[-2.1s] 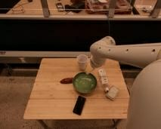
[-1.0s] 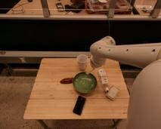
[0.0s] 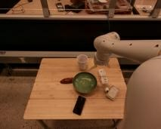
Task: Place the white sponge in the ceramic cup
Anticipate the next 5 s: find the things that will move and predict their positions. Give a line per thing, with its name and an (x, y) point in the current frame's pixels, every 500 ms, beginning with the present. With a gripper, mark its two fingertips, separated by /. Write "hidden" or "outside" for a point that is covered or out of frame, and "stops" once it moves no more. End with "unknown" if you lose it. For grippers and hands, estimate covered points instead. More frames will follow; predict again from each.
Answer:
white sponge: (113, 93) (113, 93) (113, 93) (113, 93) (113, 93) (113, 93) (113, 93) (113, 93) (113, 94) (113, 92) (110, 76)
robot's right gripper: (105, 68)/(88, 72) (105, 69)/(89, 71) (113, 72)/(96, 70) (125, 80)/(108, 74) (126, 82)/(109, 75) (122, 91)/(108, 81) (124, 93)/(110, 83) (122, 96)/(109, 85) (119, 99)/(107, 90) (113, 94)/(110, 91) (109, 77)/(108, 76)

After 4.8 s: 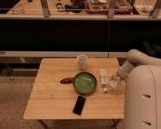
white sponge: (114, 83) (105, 66) (91, 58) (86, 58) (82, 59) (82, 59) (83, 58) stops
robot's right gripper: (112, 85)/(111, 84) (103, 67)/(102, 66) (88, 58)/(87, 58) (84, 57)/(83, 56) (80, 59)/(79, 58) (81, 58)/(80, 57) (82, 57)/(81, 56) (81, 56)/(81, 56) (81, 56)/(80, 55) (82, 58)/(78, 54) (85, 61)/(76, 50)

